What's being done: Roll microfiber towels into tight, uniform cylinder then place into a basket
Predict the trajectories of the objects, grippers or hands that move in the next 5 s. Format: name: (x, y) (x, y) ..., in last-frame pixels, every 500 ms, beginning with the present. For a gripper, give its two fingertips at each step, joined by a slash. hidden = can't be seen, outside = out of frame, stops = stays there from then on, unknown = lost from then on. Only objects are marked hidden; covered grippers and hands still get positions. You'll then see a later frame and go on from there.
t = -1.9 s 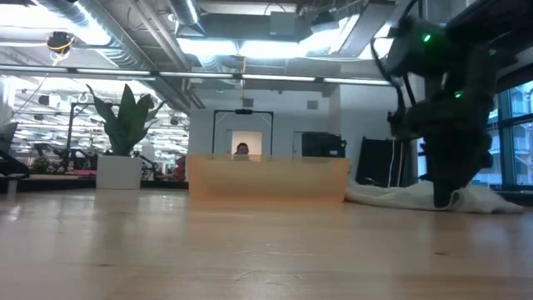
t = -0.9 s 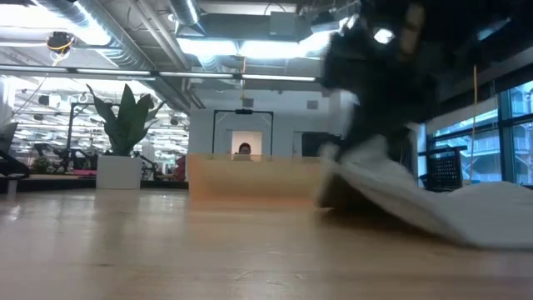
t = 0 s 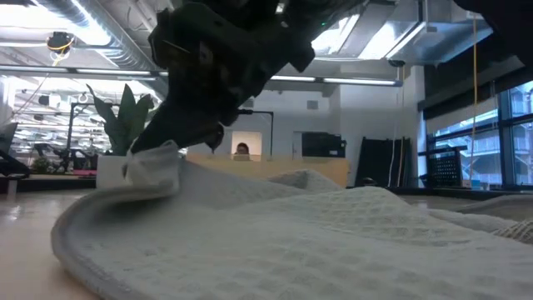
light grey microfiber towel: (296, 229) (275, 229) (204, 221) (204, 227) stops
robot's left gripper: outside outside outside outside (7, 69)/(7, 69) (61, 148)/(59, 148) (84, 167)/(77, 167) (99, 203)/(93, 205) (88, 198)/(80, 201) (108, 189)/(100, 191) (106, 212)/(95, 217)
robot's right gripper: (134, 154)/(135, 156) (134, 136)/(139, 146) (150, 99)/(152, 111) (152, 103)/(153, 116) (245, 116)/(242, 118) (292, 125)/(288, 123) (289, 121)/(287, 120) (282, 117)/(280, 116) (278, 115)/(277, 115) (272, 112)/(271, 113) (272, 112)/(271, 113)

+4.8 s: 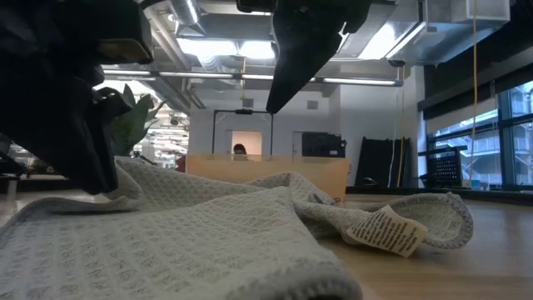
light grey microfiber towel: (206, 228) (202, 228) (192, 226) (163, 214) (144, 207) (138, 207) stops
robot's left gripper: (111, 192)/(100, 194) (108, 221)/(97, 228) (94, 216)/(93, 217) (85, 191)/(85, 191) (69, 186)/(69, 186) (74, 186)/(74, 186) (77, 187)/(77, 187) (74, 188)/(74, 188) (63, 192)/(63, 192) (39, 178)/(32, 182) outside
robot's right gripper: (272, 112)/(271, 113) (272, 112)/(271, 113) (268, 111)/(268, 111) (264, 140)/(256, 138) (261, 180)/(243, 177) (223, 116)/(190, 113) (175, 157)/(134, 148) (150, 226)/(125, 210) (161, 238)/(159, 237) (181, 217)/(180, 217) (178, 215)/(178, 214)

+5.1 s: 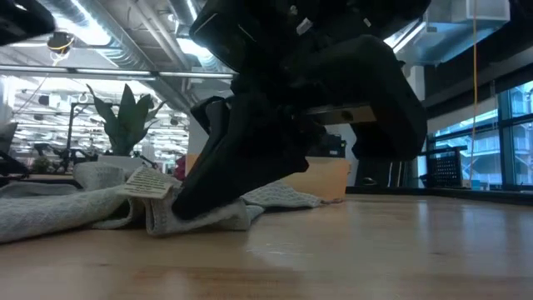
light grey microfiber towel: (137, 204) (137, 204) (137, 203) (137, 203) (137, 203) (137, 203) (147, 189) (151, 164) (165, 151) (218, 135) (270, 119)
robot's left gripper: outside outside outside outside outside outside outside outside (43, 32)/(43, 32) outside outside
robot's right gripper: (178, 214)/(178, 214) (178, 213)/(177, 212) (178, 212)/(177, 212) (178, 212)/(177, 212) (178, 212)/(177, 212) (183, 217)/(182, 216) (207, 170)/(206, 170) (259, 108)/(258, 107) (288, 36)/(288, 35) (314, 8)/(314, 8) outside

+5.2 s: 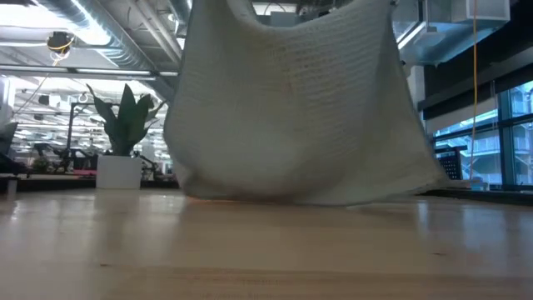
light grey microfiber towel: (291, 112) (290, 117) (288, 112) (285, 104) (279, 97) (272, 107) (260, 124) (257, 154) (269, 192) (279, 223) (279, 223)
robot's left gripper: outside outside (151, 2)/(151, 2) outside outside outside outside outside outside (106, 86)/(106, 86) (108, 85)/(104, 82)
robot's right gripper: outside outside (409, 11)/(408, 11) outside outside outside (436, 36)/(435, 36) (518, 90)/(516, 91) outside (497, 103)/(496, 104) (498, 103)/(496, 104)

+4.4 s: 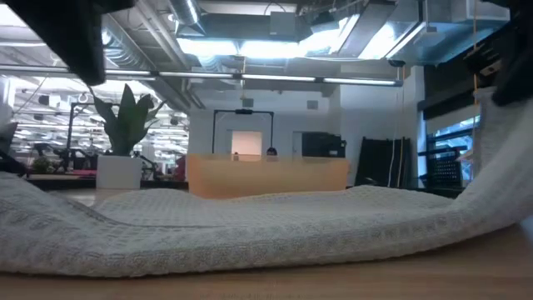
light grey microfiber towel: (279, 223) (279, 223) (279, 223) (279, 223) (279, 223) (279, 223) (277, 224) (271, 213) (265, 196) (271, 192) (276, 198)
robot's left gripper: (95, 84)/(95, 84) (110, 90)/(107, 88) (47, 108)/(30, 106) (53, 191)/(34, 199) (60, 190)/(41, 198) (80, 191)/(64, 199) (51, 203)/(41, 207) (60, 172)/(60, 172) (84, 112)/(84, 112) (136, 113)/(136, 113) (132, 125)/(132, 125)
robot's right gripper: (503, 102)/(501, 102) (498, 103)/(496, 104) (499, 103)/(498, 103) (499, 103)/(498, 104) (499, 103)/(498, 103) (499, 103)/(498, 103) (499, 103)/(498, 103) (481, 103)/(479, 104) (409, 118)/(408, 118) (386, 129)/(386, 129) (389, 140)/(388, 140)

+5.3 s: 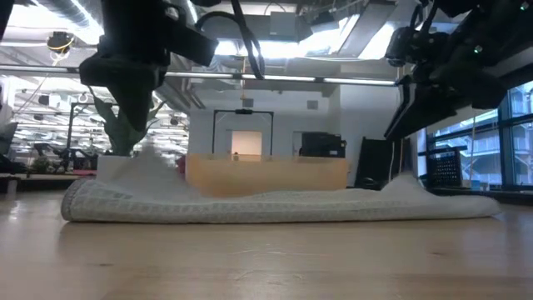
light grey microfiber towel: (279, 206) (279, 206) (279, 207) (268, 210) (255, 214) (242, 217) (238, 213) (237, 212) (237, 214) (234, 216) (231, 218)
robot's left gripper: (138, 126)/(137, 129) (172, 140)/(172, 143) (167, 189)/(165, 192) (135, 217)/(134, 219) (135, 232)/(133, 233) (143, 191)/(142, 191) (137, 172)/(137, 173) (135, 171)/(134, 172) (125, 176)/(124, 176) (127, 178)/(120, 184) (124, 192)/(119, 199)
robot's right gripper: (389, 141)/(386, 139) (408, 125)/(393, 133) (453, 201)/(433, 202) (435, 216)/(423, 213) (407, 209)/(401, 203) (373, 155)/(369, 155) (353, 134)/(346, 138) (336, 196)/(331, 195) (340, 222)/(334, 219) (341, 223)/(335, 220) (345, 225)/(338, 222)

